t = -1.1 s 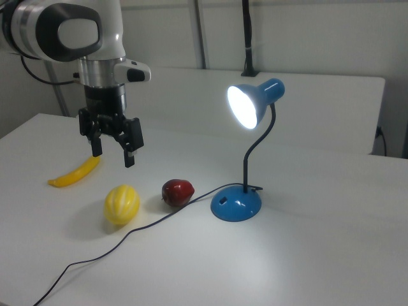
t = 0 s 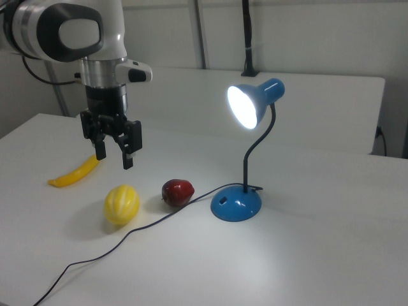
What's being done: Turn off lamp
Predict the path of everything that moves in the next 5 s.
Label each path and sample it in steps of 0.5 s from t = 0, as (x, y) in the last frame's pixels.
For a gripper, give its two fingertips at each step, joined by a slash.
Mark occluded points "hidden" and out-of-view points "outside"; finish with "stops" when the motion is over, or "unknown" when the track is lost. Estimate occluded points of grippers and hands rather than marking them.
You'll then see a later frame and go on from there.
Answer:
gripper: (130, 167)/(104, 159) (131, 163)/(129, 162) (157, 164)/(157, 164) (199, 185)/(199, 185) (221, 197)/(221, 196) (228, 203)/(228, 203) (228, 199)/(228, 199) (226, 198)/(225, 198) (225, 199)/(225, 199) (222, 202)/(222, 202) (219, 206)/(219, 206)

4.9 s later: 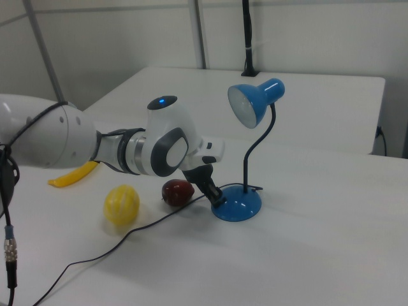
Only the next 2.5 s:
gripper: (219, 206)/(219, 206) (219, 207)/(218, 207) (205, 196)/(201, 193) (142, 176)/(125, 167) (112, 163)/(87, 155) (118, 164)/(89, 157)

